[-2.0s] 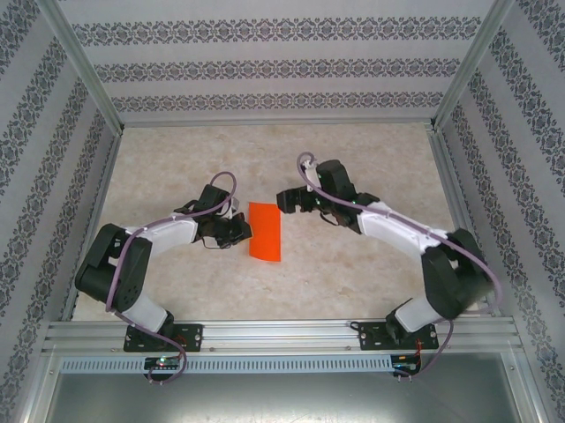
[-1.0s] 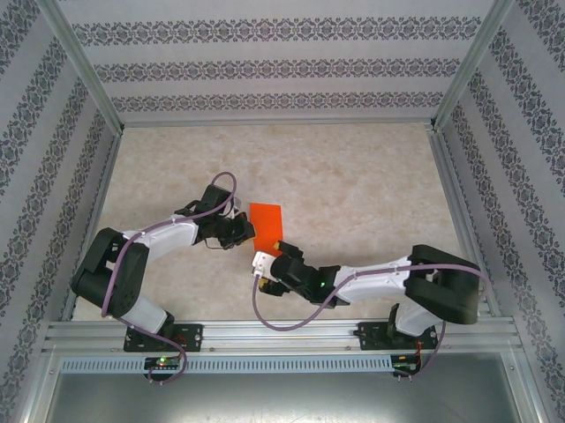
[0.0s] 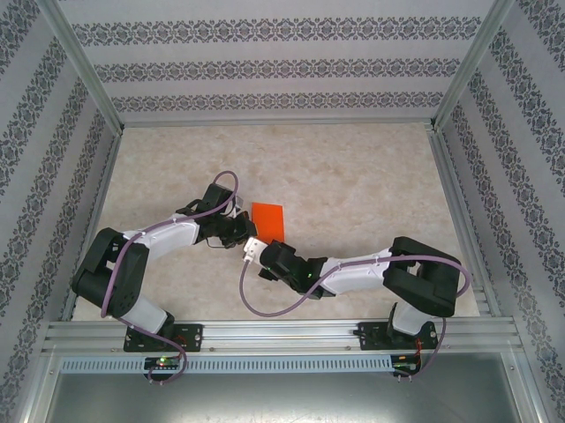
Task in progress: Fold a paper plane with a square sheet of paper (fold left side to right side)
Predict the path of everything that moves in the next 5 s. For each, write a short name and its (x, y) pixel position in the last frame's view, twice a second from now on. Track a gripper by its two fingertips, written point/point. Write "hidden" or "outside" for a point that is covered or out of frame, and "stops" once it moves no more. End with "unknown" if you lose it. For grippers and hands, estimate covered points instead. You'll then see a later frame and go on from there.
robot's left gripper: (257, 236)/(257, 235) (245, 240)/(256, 235) (255, 219)/(258, 218) (285, 221)/(286, 221) (286, 221)/(286, 221) (286, 221)/(287, 221) (287, 222)/(287, 221) (287, 222)/(287, 221) (287, 222)/(287, 221) (286, 221)/(290, 220) (275, 206)/(281, 205)
robot's right gripper: (261, 250)/(262, 249) (265, 252)/(265, 252) (269, 255)/(269, 255) (271, 255)/(271, 255) (283, 241)/(283, 241) stops

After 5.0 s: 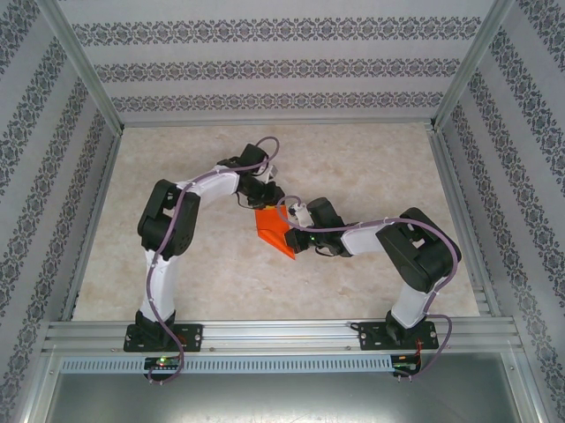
robot's left gripper: (277, 206)/(283, 205) (267, 224)/(268, 224) (278, 234)/(279, 234) (275, 239)/(275, 239) stops
robot's right gripper: (286, 238)/(286, 238) (286, 238)/(286, 238) (286, 238)/(286, 238) (286, 238)/(286, 238) (285, 237)/(290, 235) (284, 234)/(289, 233) (277, 248)/(282, 249) (278, 253)/(284, 254) (281, 255)/(287, 255) (284, 259)/(290, 259) (294, 262)/(294, 262)

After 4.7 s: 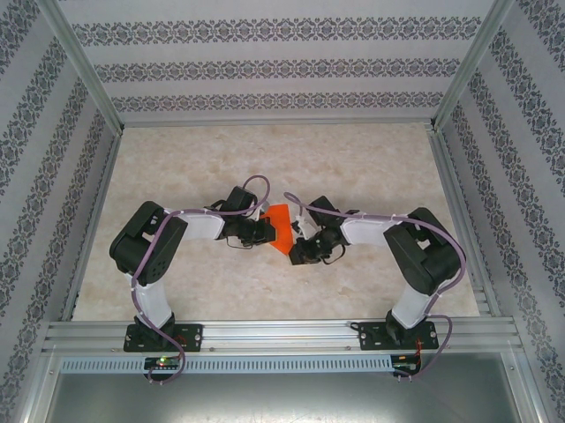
robot's left gripper: (275, 240)/(276, 240) (275, 240)/(276, 240) (274, 240)/(276, 239) (277, 239)/(278, 239) (284, 251)/(285, 251) (283, 251)/(284, 251) (278, 243)/(278, 243) (266, 238)/(266, 238) (254, 231)/(255, 231) (236, 218)/(243, 216) (242, 239)/(254, 233)
robot's right gripper: (291, 264)/(294, 263) (289, 256)/(289, 256) (290, 257)/(290, 257) (290, 257)/(290, 257) (290, 257)/(290, 257) (290, 257)/(290, 257) (290, 257)/(290, 257) (290, 257)/(290, 257) (289, 255)/(289, 255) (294, 250)/(298, 250) (287, 234)/(296, 233)

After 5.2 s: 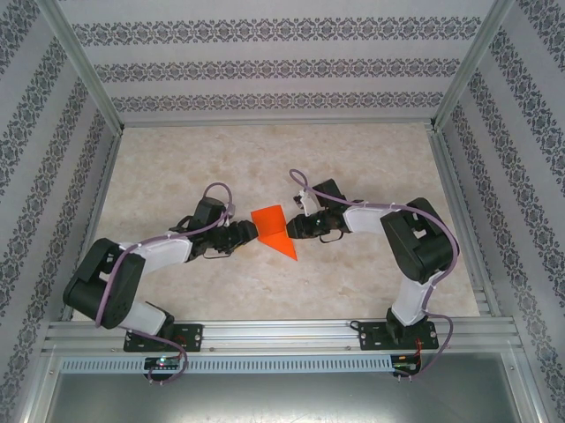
robot's left gripper: (246, 242)/(258, 235) (257, 241)/(269, 234) (265, 237)/(276, 231) (269, 229)/(279, 223) (270, 227)/(279, 222) (271, 224)/(280, 219) (270, 227)/(279, 221) (266, 226)/(277, 218) (240, 224)/(254, 214) (245, 236)/(257, 228) (258, 235)/(268, 229)
robot's right gripper: (287, 233)/(290, 233) (292, 231)/(292, 231) (291, 232)/(293, 232) (292, 241)/(304, 234) (282, 257)/(295, 246) (280, 253)/(291, 242) (285, 248)/(289, 244) stops

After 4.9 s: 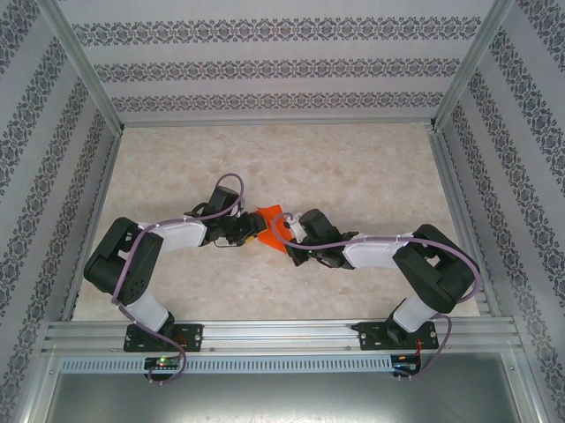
robot's left gripper: (256, 235)/(266, 229) (262, 232)/(273, 224) (265, 232)/(276, 225) stops
robot's right gripper: (288, 247)/(288, 247) (288, 246)/(288, 246) (287, 247)/(290, 245) (281, 242)/(289, 238) (282, 244)/(285, 242) (281, 243)/(281, 243) (281, 241)/(281, 241) (281, 241)/(282, 241) (285, 226)/(292, 225) (281, 226)/(287, 227) (283, 230)/(283, 230)

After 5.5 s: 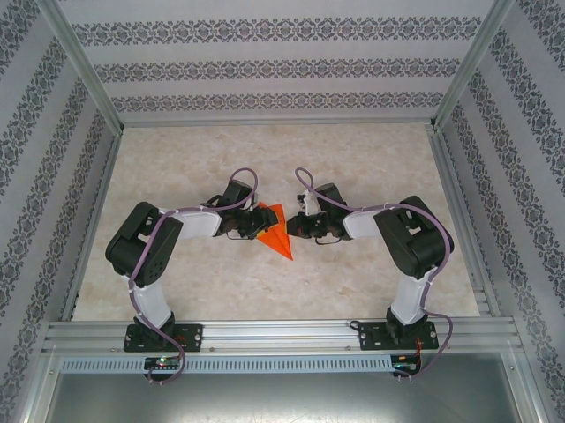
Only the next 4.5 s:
robot's left gripper: (267, 231)/(277, 224) (267, 231)/(277, 224) (266, 228)/(278, 221) (277, 218)/(281, 216) (278, 223)/(281, 222) stops
robot's right gripper: (285, 230)/(285, 230) (286, 232)/(286, 232) (286, 232)/(286, 232) (286, 232)/(286, 232) (286, 233)/(286, 233) (285, 232)/(287, 232) (283, 230)/(287, 230) (279, 248)/(282, 249) (281, 252)/(285, 253) (283, 255)/(287, 255)

